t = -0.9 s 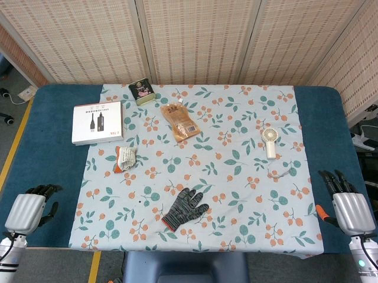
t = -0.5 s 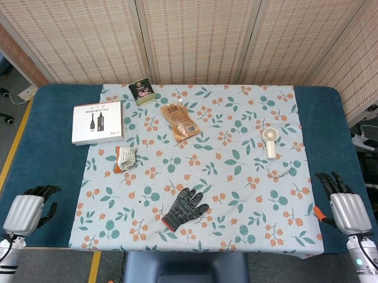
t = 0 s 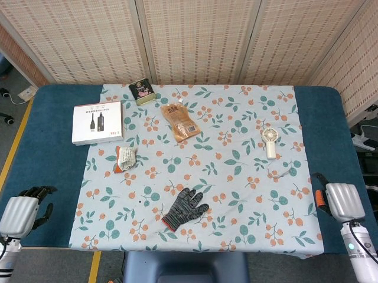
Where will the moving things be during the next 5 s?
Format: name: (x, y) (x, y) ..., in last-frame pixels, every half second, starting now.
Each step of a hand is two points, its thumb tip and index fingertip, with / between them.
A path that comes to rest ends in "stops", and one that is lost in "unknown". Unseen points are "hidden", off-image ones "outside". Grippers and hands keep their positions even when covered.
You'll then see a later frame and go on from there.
right robot hand: (318, 191)/(311, 175) (306, 168)/(299, 149) (291, 161)/(284, 145) (285, 159)/(278, 144) (282, 160)/(275, 145) (280, 157)/(274, 144) (278, 156)/(272, 144) (277, 156)/(270, 143) (277, 155)/(271, 143) stops

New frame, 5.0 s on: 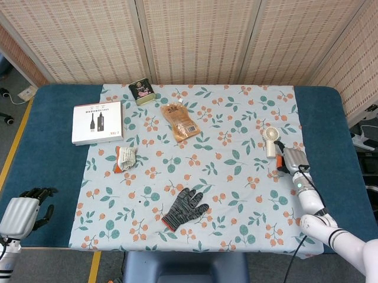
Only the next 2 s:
right robot hand: (279, 156)/(273, 143) (278, 156)/(272, 143) (278, 156)/(272, 143) (283, 158)/(276, 147) (309, 186)/(307, 166)

